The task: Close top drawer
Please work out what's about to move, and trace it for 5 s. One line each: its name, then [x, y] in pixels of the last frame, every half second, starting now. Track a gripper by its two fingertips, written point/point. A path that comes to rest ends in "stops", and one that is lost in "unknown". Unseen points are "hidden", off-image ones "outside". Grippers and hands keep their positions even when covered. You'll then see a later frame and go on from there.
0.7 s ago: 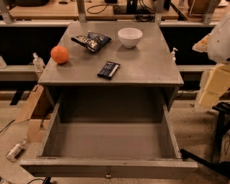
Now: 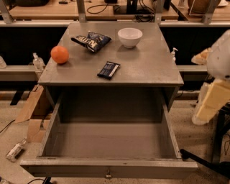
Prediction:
gray top drawer: [110, 137] [110, 137] [110, 137] [110, 137] [110, 137] [110, 136] [110, 135] [110, 126] [111, 120] [110, 116] [110, 111]
robot gripper with yellow fingers: [192, 60]/[198, 122] outside outside outside outside outside outside outside [144, 168]/[158, 165] [142, 153]/[155, 151] [141, 143]/[154, 142]

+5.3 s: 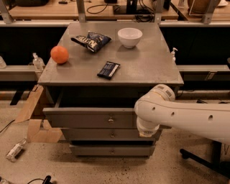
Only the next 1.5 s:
gray top drawer: [110, 108] [110, 106] [110, 105] [110, 103]
robot gripper with yellow fingers: [141, 136]/[153, 135] [142, 131]/[154, 131] [142, 126]/[154, 126] [143, 123]/[155, 123]

